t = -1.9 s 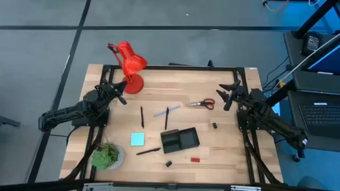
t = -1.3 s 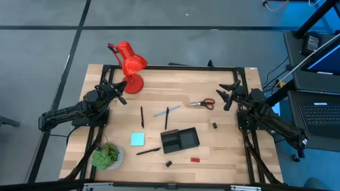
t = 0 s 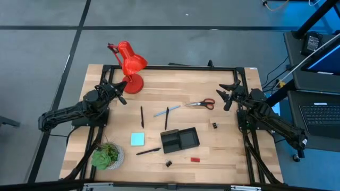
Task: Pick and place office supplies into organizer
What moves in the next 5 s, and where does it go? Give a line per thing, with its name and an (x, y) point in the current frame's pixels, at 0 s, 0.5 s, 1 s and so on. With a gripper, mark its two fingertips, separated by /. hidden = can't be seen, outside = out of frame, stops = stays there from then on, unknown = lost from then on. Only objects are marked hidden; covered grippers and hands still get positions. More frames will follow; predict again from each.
robot's left gripper: (127, 82)/(127, 82) (127, 82)/(127, 82) (127, 82)/(127, 82) (127, 82)/(127, 82) (127, 82)/(127, 82) (127, 82)/(127, 82) (127, 82)/(127, 82) (127, 82)/(127, 82) (131, 87)/(132, 89) (131, 99)/(130, 105) (147, 114)/(145, 121)

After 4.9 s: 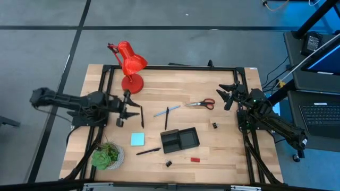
robot's left gripper: (143, 108)/(141, 114) (164, 134)/(162, 141) (174, 153)/(171, 159) (170, 166)/(168, 170) (171, 163)/(168, 168) (169, 159)/(166, 164) stops

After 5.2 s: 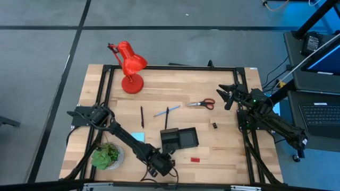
robot's left gripper: (170, 160)/(168, 162) (172, 158)/(170, 161) (172, 156)/(171, 159) (172, 156)/(171, 158) (174, 158)/(172, 160) (174, 160)/(172, 162) (174, 160)/(172, 162) (174, 159)/(172, 161) (173, 160)/(172, 161) (173, 161)/(173, 161) (171, 156)/(171, 156)

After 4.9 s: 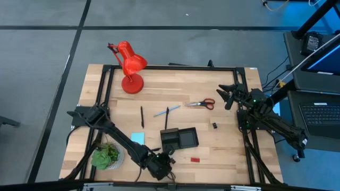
robot's left gripper: (172, 160)/(172, 160) (174, 147)/(174, 148) (170, 144)/(170, 144) (166, 144)/(166, 144) (166, 144)/(166, 145) (167, 143)/(167, 145) (167, 143)/(167, 145) (166, 141)/(166, 144) (166, 142)/(165, 144) (171, 147)/(171, 149) (173, 147)/(173, 149)

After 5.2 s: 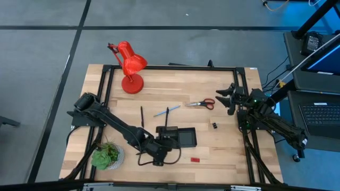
red eraser: (195, 160) (195, 160) (195, 160) (195, 160) (195, 160) (195, 160) hidden hidden hidden (180, 155) (172, 147)
robot's left gripper: (170, 145)/(169, 147) (160, 141)/(160, 143) (155, 131)/(155, 133) (155, 132)/(155, 134) (154, 135)/(154, 137) stops
robot's right gripper: (215, 97)/(216, 92) (216, 100)/(216, 94) (205, 110)/(205, 103) (200, 144)/(199, 136) (200, 162)/(200, 154) (197, 164)/(197, 157) (197, 163)/(197, 157) (197, 161)/(197, 158) (197, 162)/(196, 159) (182, 157)/(181, 153) (172, 145)/(172, 142)

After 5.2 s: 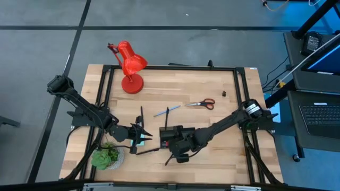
robot's right gripper: (172, 146)/(172, 143) (171, 145)/(171, 142) (171, 145)/(171, 142) (171, 145)/(171, 142) (171, 145)/(171, 143) (171, 146)/(171, 141) (181, 147)/(180, 141) (191, 141)/(191, 135) (215, 124)/(218, 121) (218, 122)/(222, 120) (214, 125)/(218, 124)

